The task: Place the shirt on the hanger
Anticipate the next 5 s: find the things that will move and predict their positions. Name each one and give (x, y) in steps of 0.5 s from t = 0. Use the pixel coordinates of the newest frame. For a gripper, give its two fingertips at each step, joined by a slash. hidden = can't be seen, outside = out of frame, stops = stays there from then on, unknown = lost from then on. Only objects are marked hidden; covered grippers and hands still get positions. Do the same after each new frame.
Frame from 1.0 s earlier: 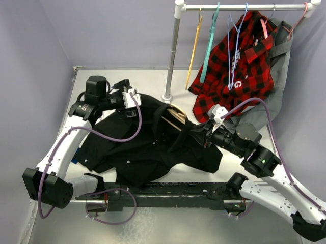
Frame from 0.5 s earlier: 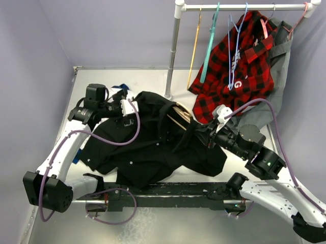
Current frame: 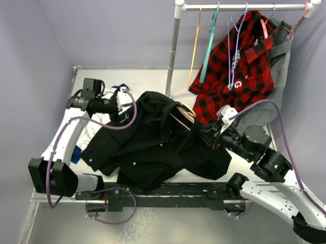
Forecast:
black button-up shirt: (155, 142) (157, 141) (158, 141) (159, 140) (160, 141) (159, 143) (158, 144) (159, 144) (162, 142) (166, 140) (169, 140)
beige hanger: (183, 118) (183, 115) (183, 112) (183, 110) (181, 114) (178, 120) (172, 123) (173, 121) (187, 120) (203, 114) (209, 115)
robot's left gripper: (128, 104)/(132, 122) (137, 114)/(143, 132) (133, 119)/(141, 135) (127, 113)/(127, 113) (106, 94)/(106, 94) (98, 93)/(103, 98) (113, 84)/(118, 105) (140, 88)/(143, 109) (142, 87)/(149, 105) (130, 90)/(139, 108) (123, 89)/(134, 108)
robot's right gripper: (196, 128)/(198, 127) (198, 124)/(200, 123) (197, 123)/(198, 121) (196, 122)/(198, 120) (195, 126)/(197, 124) (195, 130)/(196, 128) (188, 131)/(189, 129) (189, 129)/(190, 128) (199, 130)/(201, 129) (212, 130)/(214, 130) (215, 128)/(217, 128)

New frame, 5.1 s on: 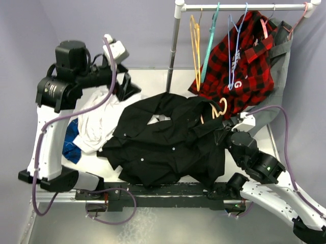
black button-up shirt: (170, 140) (177, 141) (196, 131) (204, 123) (213, 112) (218, 98) (220, 87) stops
beige hanger: (210, 116) (224, 117) (233, 94) (235, 76) (243, 59) (245, 41) (245, 27) (241, 22) (241, 23) stops
light blue wire hanger: (234, 50) (234, 50) (230, 47) (231, 47) (230, 48) (228, 47) (226, 46) (222, 45) (219, 45) (216, 45) (214, 45)
robot's left gripper: (129, 70)/(140, 89) (126, 70)/(139, 88) (114, 86)/(127, 106) (115, 90)/(128, 108) (113, 90)/(126, 109) (113, 91)/(126, 109) (113, 92)/(126, 109) (114, 92)/(126, 110) (114, 93)/(126, 110) (115, 94)/(127, 111) (100, 85)/(119, 96)
robot's right gripper: (216, 130)/(218, 130) (226, 130)/(228, 131) (233, 106)/(235, 106) (236, 85)/(238, 85) (243, 70)/(245, 70) (245, 56)/(247, 57) (245, 35)/(248, 36) (234, 33)/(236, 33) (219, 32)/(222, 32) (239, 34)/(241, 35) (231, 36)/(251, 39)

